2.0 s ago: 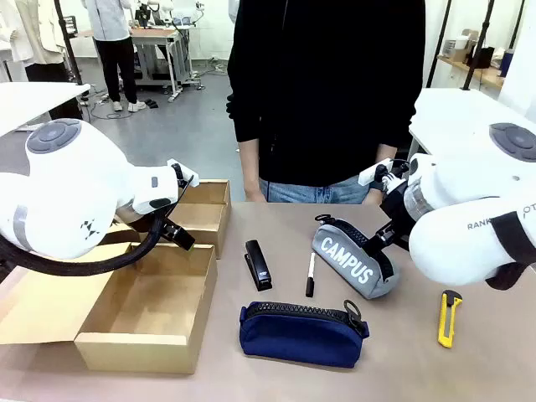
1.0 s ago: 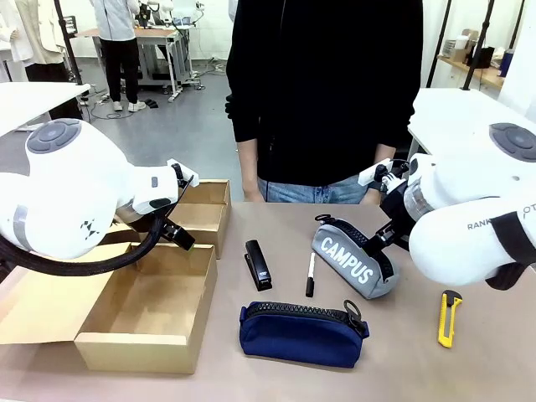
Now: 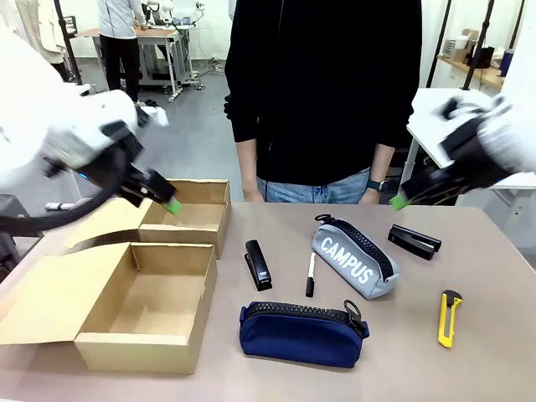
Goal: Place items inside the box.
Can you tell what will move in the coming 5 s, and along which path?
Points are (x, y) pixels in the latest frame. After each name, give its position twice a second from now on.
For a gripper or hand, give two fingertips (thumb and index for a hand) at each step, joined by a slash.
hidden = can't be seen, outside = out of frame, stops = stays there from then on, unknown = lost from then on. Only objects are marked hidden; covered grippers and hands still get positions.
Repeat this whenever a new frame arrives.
gray CAMPUS pencil case: (355, 258) (355, 258) (355, 258) (355, 258) (355, 258) (355, 258) (356, 231) (265, 214) (174, 197) (169, 207) (173, 210)
hand on the left: (263, 210)/(255, 224) (263, 210)/(255, 224) (264, 210)/(255, 224) (269, 206)/(261, 219) (330, 175)/(330, 189) (382, 252)/(368, 265) (369, 224)/(358, 237) (275, 205)/(261, 206) (181, 185)/(164, 176) (177, 195)/(161, 190) (180, 202)/(162, 208)
robot's left gripper: (174, 210)/(142, 202) (48, 164)/(34, 193) outside (2, 173)/outside stops
robot's right gripper: (429, 202)/(397, 203) outside outside outside outside outside outside outside (418, 283)/(408, 293) (422, 275)/(414, 290) (314, 271)/(318, 312)

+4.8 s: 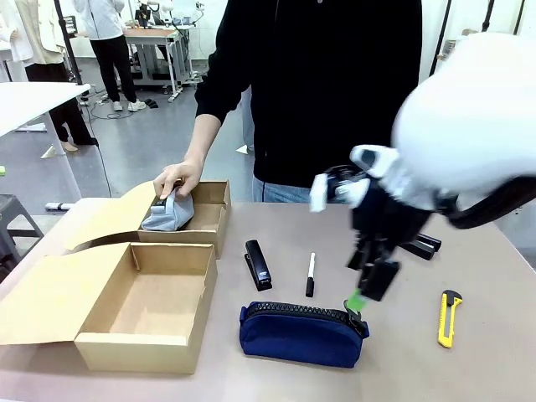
navy blue pencil case: (303, 334) (303, 334) (303, 334) (303, 334) (303, 334) (307, 331) (327, 319) (369, 294) (321, 278) (251, 255) (279, 262)
hand on the left: (179, 196)/(162, 199) (180, 211)/(162, 223) (207, 184)/(190, 192) (226, 179)/(213, 187) (228, 195)/(220, 207) (225, 195)/(218, 207) (230, 196)/(223, 209) (244, 199)/(237, 212) (278, 218)/(272, 230) (316, 241)/(312, 254) (300, 235)/(293, 250)
hand on the right: outside outside outside outside outside outside outside (348, 206)/(353, 220) (352, 206)/(358, 220) (358, 206)/(365, 220) (360, 206)/(366, 220)
robot's right gripper: (347, 270)/(346, 307) (303, 285)/(309, 325) (304, 310)/(309, 349) (304, 314)/(306, 341) (304, 323)/(303, 333) (303, 326)/(302, 331) (330, 308)/(329, 310) (383, 276)/(381, 277) (324, 268)/(321, 269) (247, 245)/(243, 245) (296, 243)/(292, 242)

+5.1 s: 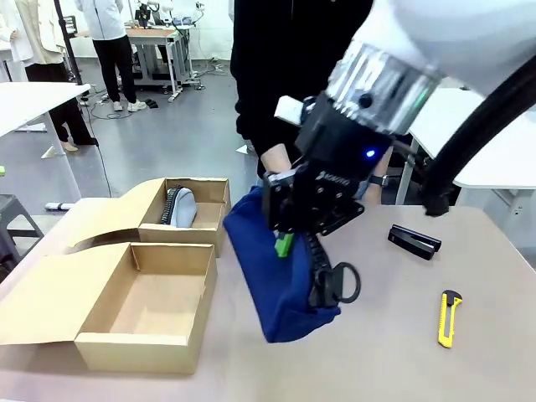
navy blue pencil case: (281, 267) (188, 276) (154, 282) (155, 285) (156, 294) (157, 303) (161, 304) stops
hand on the left: (296, 234)/(288, 249) outside (194, 203)/(186, 211) outside outside outside outside outside (231, 197)/(223, 210) (235, 199)/(227, 212) (249, 203)/(241, 216)
hand on the right: (360, 206)/(366, 220) (358, 209)/(364, 223) (358, 210)/(363, 224) outside outside outside outside (338, 207)/(344, 220) (340, 208)/(346, 221) (341, 207)/(347, 221) (350, 208)/(356, 222)
robot's right gripper: (285, 252)/(281, 252) (196, 262)/(192, 262) (155, 271)/(151, 272) (152, 258)/(149, 258) (152, 274)/(148, 273) (160, 294)/(156, 293) (175, 296)/(142, 290) (173, 285)/(127, 274) (228, 243)/(177, 221) (334, 235)/(303, 187) (327, 218)/(299, 167)

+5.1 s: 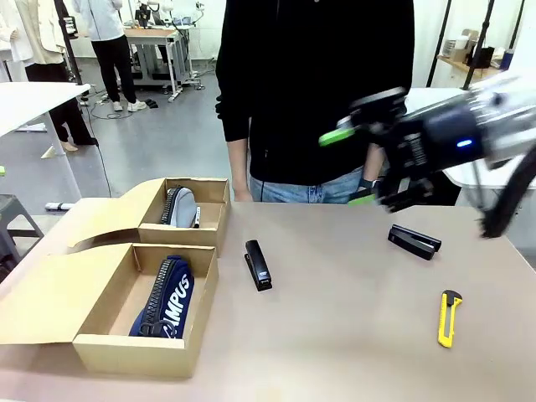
black stapler: (258, 265) (258, 265) (258, 265) (252, 217) (222, 210) (208, 213) stops
hand on the left: (252, 203)/(245, 217) (270, 197)/(260, 203) (271, 265)/(256, 273) (264, 221)/(253, 223) (232, 211)/(221, 218) (223, 206)/(212, 217) (238, 196)/(231, 205) (234, 200)/(226, 211) (234, 201)/(226, 212) (239, 202)/(231, 213) (247, 202)/(239, 214)
hand on the right: (353, 209)/(358, 222) (351, 206)/(357, 220) (353, 206)/(359, 220) (354, 206)/(360, 220) (351, 207)/(357, 221) (345, 207)/(351, 221) (337, 206)/(343, 220) (334, 204)/(341, 219) (337, 206)/(343, 221) (339, 206)/(345, 220) (344, 209)/(352, 224)
robot's right gripper: (345, 201)/(323, 145) (516, 179)/outside outside outside outside outside/(534, 236) (478, 238)/(450, 224) (481, 230)/(450, 229) (467, 232)/(437, 235) (441, 227)/(416, 237) (436, 229)/(413, 240)

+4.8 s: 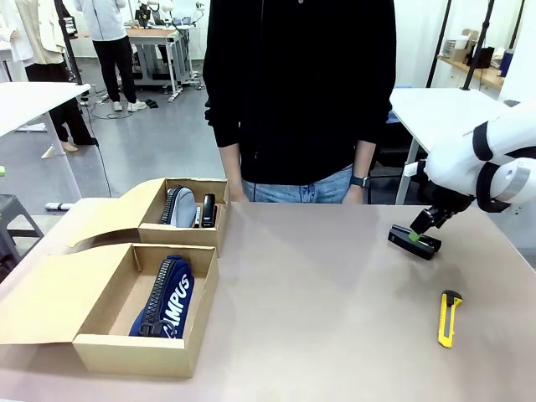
yellow utility knife: (449, 318) (449, 318) (449, 318) (449, 318) (445, 317) (410, 250) (310, 179) (269, 168) (188, 191) (196, 215) (197, 217)
hand on the left: (248, 203)/(240, 214) (247, 202)/(238, 214) (245, 202)/(236, 214) (243, 201)/(235, 214) (245, 202)/(236, 214) (249, 200)/(241, 212) (271, 178)/(273, 193) (254, 165)/(272, 173) (193, 193)/(179, 192) (199, 208)/(186, 220) (232, 178)/(224, 187)
hand on the right: (342, 205)/(348, 219) (347, 214)/(358, 232) (374, 247)/(397, 266) (419, 296)/(450, 314) (435, 306)/(459, 327) (402, 247)/(420, 257) (306, 176)/(305, 188) (286, 157)/(282, 175) (346, 203)/(353, 217) (349, 207)/(356, 220) (343, 207)/(350, 220)
robot's right gripper: (435, 227)/(412, 238) (432, 227)/(412, 237) (451, 227)/(430, 231) outside outside outside (526, 248)/(512, 238) (433, 249)/(416, 259) (427, 233)/(410, 248) (423, 234)/(406, 251) (413, 244)/(410, 247)

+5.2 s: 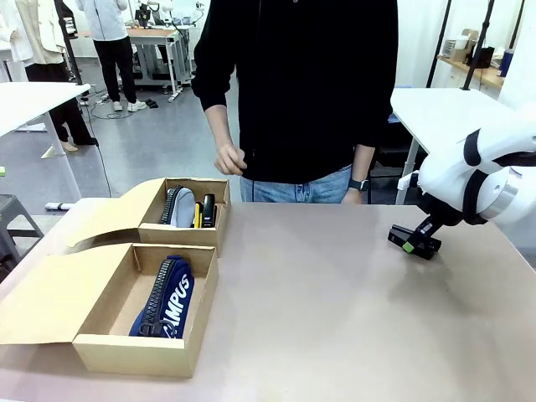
black stapler: (415, 242) (418, 241) (449, 243) (475, 246) (427, 246) (362, 241) (354, 234) (421, 234) (408, 239) (376, 246) (344, 254)
cardboard box with hinged lid: (163, 217) (163, 217) (163, 217) (163, 217) (163, 217) (163, 216) (167, 209) (179, 203) (185, 208) (185, 210) (185, 213)
hand on the left: (245, 166)/(240, 173) (241, 188)/(234, 197) (238, 201)/(230, 212) (225, 195)/(216, 208) (192, 177)/(182, 195) (160, 163)/(155, 181) (147, 134)/(147, 151) (169, 110)/(162, 133) (196, 138)/(189, 158) (212, 161)/(205, 176) (227, 184)/(221, 194)
hand on the right: (341, 207)/(348, 220) (340, 206)/(347, 220) (341, 206)/(347, 220) (305, 203)/(308, 218) (209, 195)/(207, 211) (136, 191)/(131, 215) (118, 171)/(109, 205) (150, 150)/(135, 182) (197, 170)/(192, 194) (236, 175)/(236, 192) (276, 179)/(281, 190)
robot's right gripper: (413, 243)/(408, 247) (415, 241)/(406, 247) (449, 251)/(435, 251) (516, 246)/(502, 240) (485, 248)/(472, 244) (342, 247)/(324, 241) (356, 247)/(338, 241) (434, 236)/(419, 222) (415, 245)/(400, 232) (405, 253)/(389, 241) (379, 261)/(362, 252)

